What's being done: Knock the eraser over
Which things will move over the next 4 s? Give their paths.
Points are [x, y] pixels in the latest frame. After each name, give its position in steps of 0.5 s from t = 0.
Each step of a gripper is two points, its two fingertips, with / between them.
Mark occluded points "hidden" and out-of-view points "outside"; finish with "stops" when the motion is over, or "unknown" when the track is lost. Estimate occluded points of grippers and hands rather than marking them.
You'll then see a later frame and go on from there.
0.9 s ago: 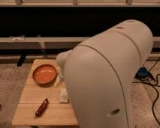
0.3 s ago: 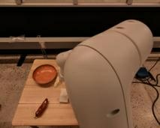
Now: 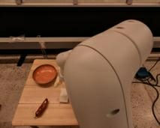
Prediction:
black and white eraser: hidden hidden hidden [85, 109] [85, 109] [85, 109] [85, 109] [84, 109] [82, 107]
robot's right gripper: [56, 88]/[74, 85] [56, 88]/[74, 85] [56, 88]/[74, 85] [58, 90]/[77, 87] [60, 98]/[81, 95] [64, 105]/[85, 103] [71, 108]/[92, 107] [71, 110]/[91, 110] [65, 108]/[84, 107]

